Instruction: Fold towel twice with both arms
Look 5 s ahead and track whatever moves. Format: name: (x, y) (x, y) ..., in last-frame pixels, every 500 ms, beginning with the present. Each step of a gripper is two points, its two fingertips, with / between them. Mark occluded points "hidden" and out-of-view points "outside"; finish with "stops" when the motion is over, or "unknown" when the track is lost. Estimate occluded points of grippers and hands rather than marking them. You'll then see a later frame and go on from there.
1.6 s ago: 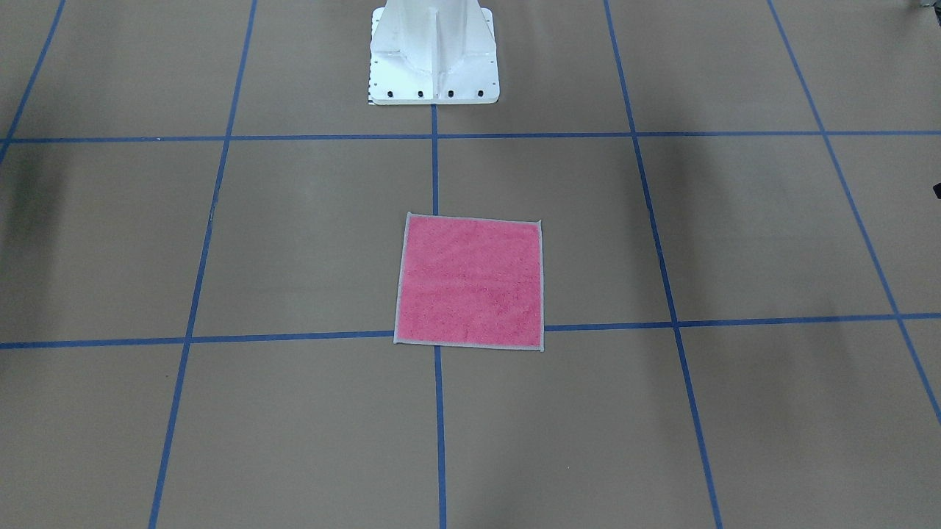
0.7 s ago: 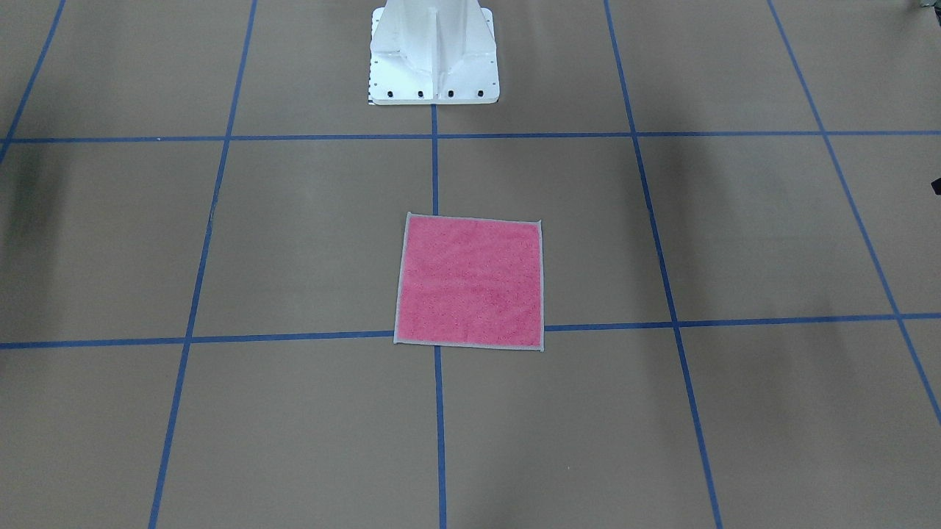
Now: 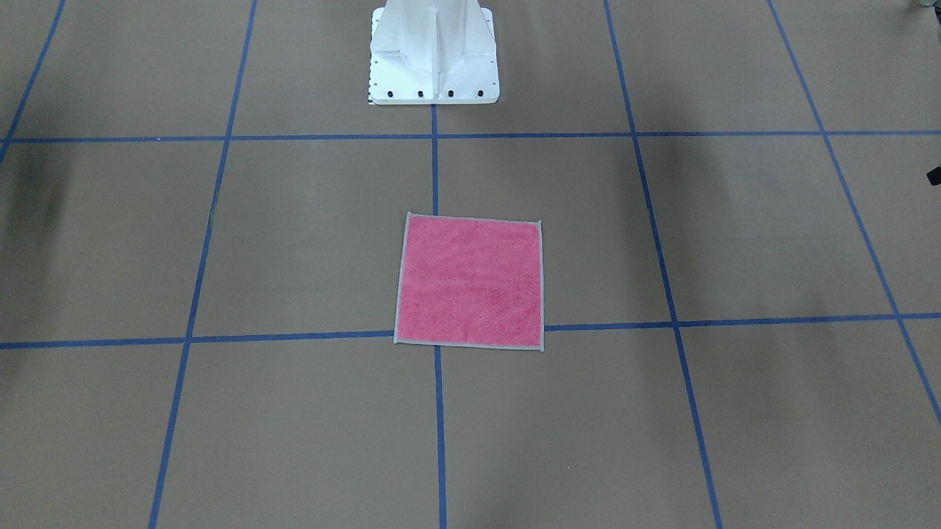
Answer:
robot's right gripper: outside outside (99, 223)/(51, 221) (298, 218)/(253, 204) (405, 207)/(366, 188) (430, 223)/(398, 200) (433, 227)/(404, 205) (429, 229)/(404, 208) (427, 229)/(405, 211) (420, 224)/(413, 218) (413, 221)/(413, 221)

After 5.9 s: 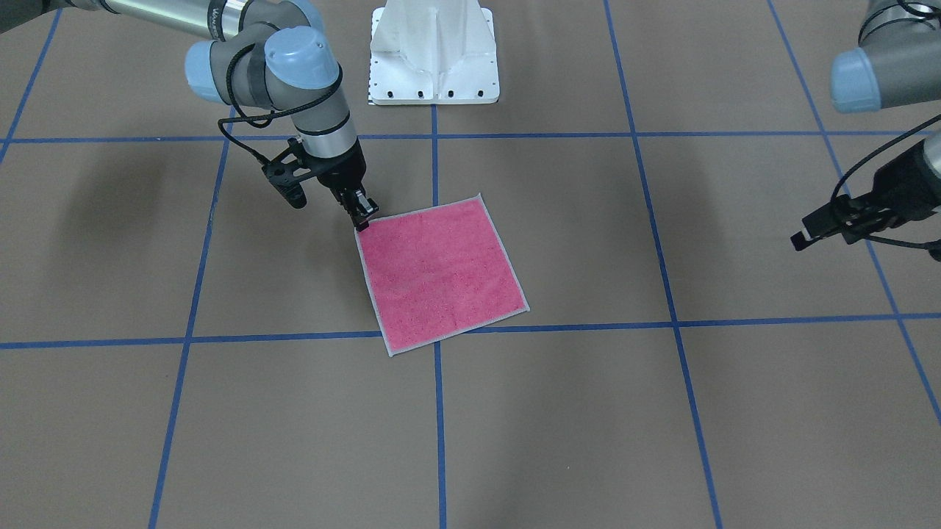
pink and grey towel: (440, 273) (430, 263) (421, 252) (416, 247) stops
robot's left gripper: (845, 239)/(798, 244) (756, 239)/(711, 249) (661, 234)/(618, 248) (567, 211)/(529, 229) (517, 188)/(481, 203) (502, 173)/(468, 186) (495, 174)/(467, 185) (488, 181)/(463, 191) (472, 188)/(466, 190) (465, 183)/(465, 183) (460, 191)/(460, 192)
robot's right gripper: (363, 228)/(363, 227) (345, 225)/(345, 224) (359, 193)/(358, 193) (364, 181)/(364, 181) (362, 181)/(362, 181) (356, 182)/(356, 182) (355, 182)/(355, 182) (354, 182)/(354, 182) (354, 182)/(354, 182) (353, 183)/(353, 183) (352, 191)/(351, 191)

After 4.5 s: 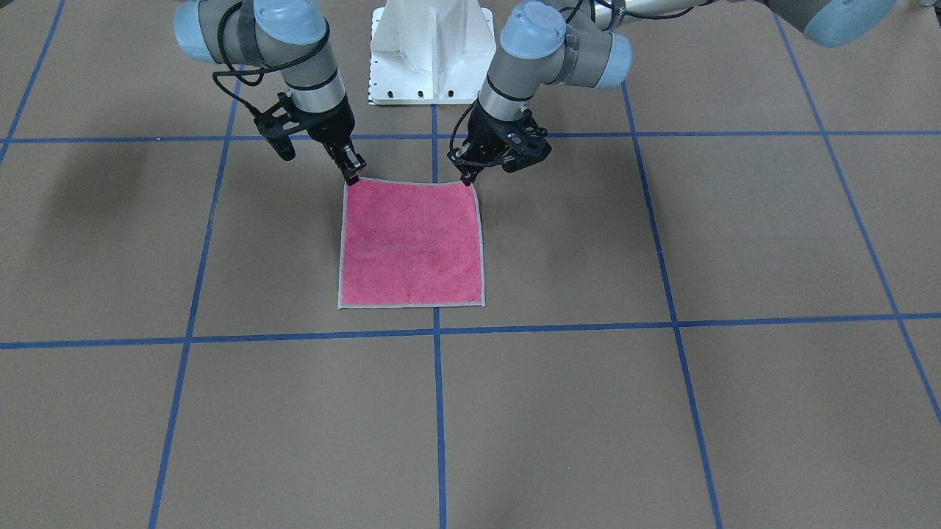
pink and grey towel: (412, 244) (412, 249) (413, 256) (414, 265) (416, 273) (417, 277) stops
robot's left gripper: (465, 183)/(464, 183) (460, 192)/(459, 192) (461, 228)/(461, 229) (466, 258)/(466, 259) (471, 273)/(471, 273) (473, 276)/(473, 276) (475, 280)/(475, 280) (476, 282)/(476, 282) (482, 281)/(474, 286) (500, 273)/(465, 293) (506, 273)/(469, 296)
robot's right gripper: (353, 183)/(353, 183) (351, 191)/(351, 191) (354, 215)/(354, 215) (350, 246)/(350, 246) (357, 272)/(356, 272) (356, 281)/(356, 281) (354, 286)/(354, 285) (357, 291)/(357, 291) (357, 294)/(356, 292) (366, 305)/(349, 274) (356, 274)/(336, 238)

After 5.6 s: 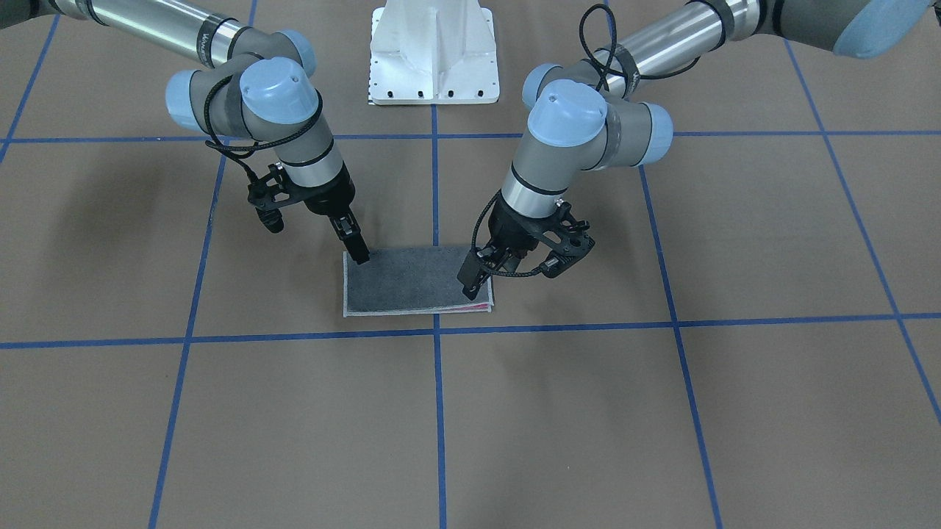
pink and grey towel: (418, 281) (418, 281) (418, 281) (418, 276) (420, 266) (421, 256) (424, 241) (427, 223) (430, 207) stops
robot's left gripper: (506, 273)/(469, 296) (506, 272)/(469, 295) (506, 273)/(469, 295) (505, 273)/(468, 295) (505, 272)/(468, 295) (499, 262)/(460, 283) (493, 248)/(453, 267) (491, 244)/(451, 263) (488, 238)/(448, 256) (490, 237)/(450, 254) (504, 231)/(466, 248)
robot's right gripper: (363, 261)/(346, 228) (358, 269)/(346, 241) (355, 271)/(345, 246) (351, 260)/(351, 259) (355, 253)/(355, 253) (370, 214)/(370, 214) (388, 178)/(388, 178) (405, 159)/(404, 159) (412, 148)/(412, 147) (421, 140)/(420, 139) (424, 150)/(410, 127)

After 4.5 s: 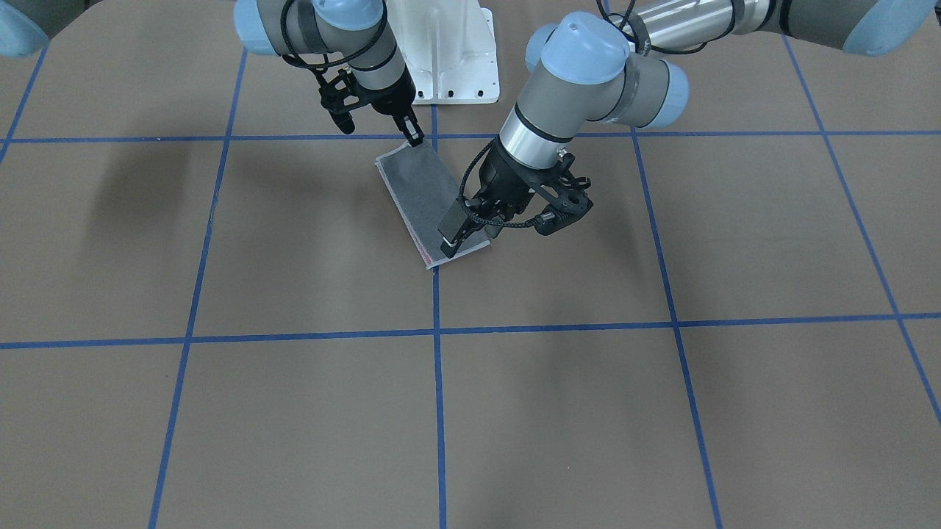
pink and grey towel: (432, 203) (433, 201) (434, 200) (434, 200) (434, 200) (434, 200) (434, 200) (434, 200) (436, 204) (441, 216) (447, 238)
robot's left gripper: (490, 237)/(450, 254) (505, 231)/(466, 248) (519, 224)/(482, 241) (511, 220)/(474, 236) (501, 227)/(467, 239) (493, 230)/(470, 240) (490, 233)/(473, 240) (483, 235)/(477, 238) (477, 236)/(477, 236) (475, 258)/(475, 258) (476, 297)/(475, 297)
robot's right gripper: (421, 141)/(420, 139) (423, 150)/(409, 127) (384, 200)/(363, 165) (327, 256)/(300, 222) (305, 279)/(278, 244) (302, 282)/(275, 246) (302, 283)/(274, 247) (299, 285)/(272, 250) (295, 289)/(269, 253) (291, 292)/(265, 255) (289, 293)/(263, 256)

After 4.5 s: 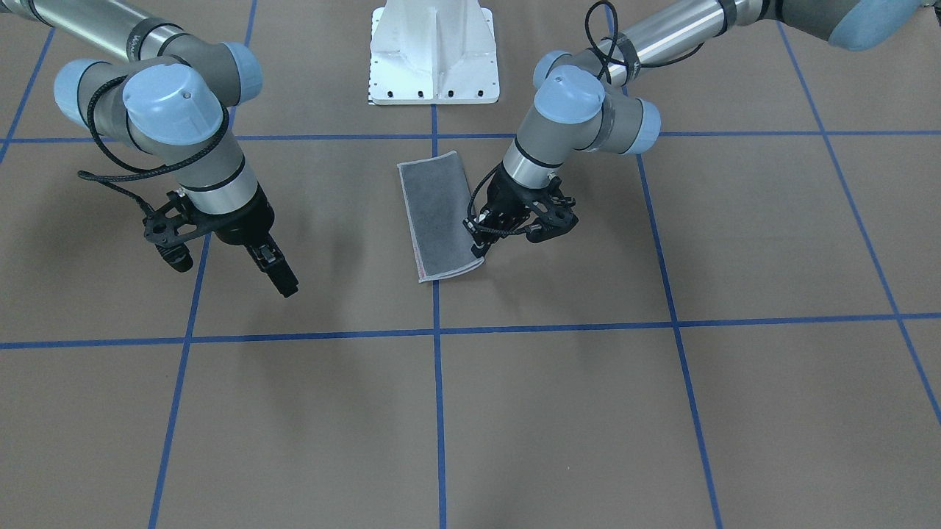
pink and grey towel: (441, 216) (447, 239) (453, 262) (454, 267) (454, 267) (454, 267) (454, 267) (454, 267) (455, 270) (456, 273) (456, 290)
robot's left gripper: (475, 259)/(475, 259) (476, 297)/(475, 297) (489, 301)/(467, 309) (527, 252)/(496, 262) (503, 214)/(479, 223) (490, 201)/(472, 208) (486, 202)/(474, 207) (478, 204)/(478, 204) (469, 194)/(469, 194) (466, 223)/(466, 223) (458, 284)/(458, 284)
robot's right gripper: (291, 292)/(265, 255) (289, 293)/(263, 256) (284, 295)/(258, 258) (265, 294)/(233, 260) (248, 288)/(211, 257) (248, 286)/(211, 256) stops

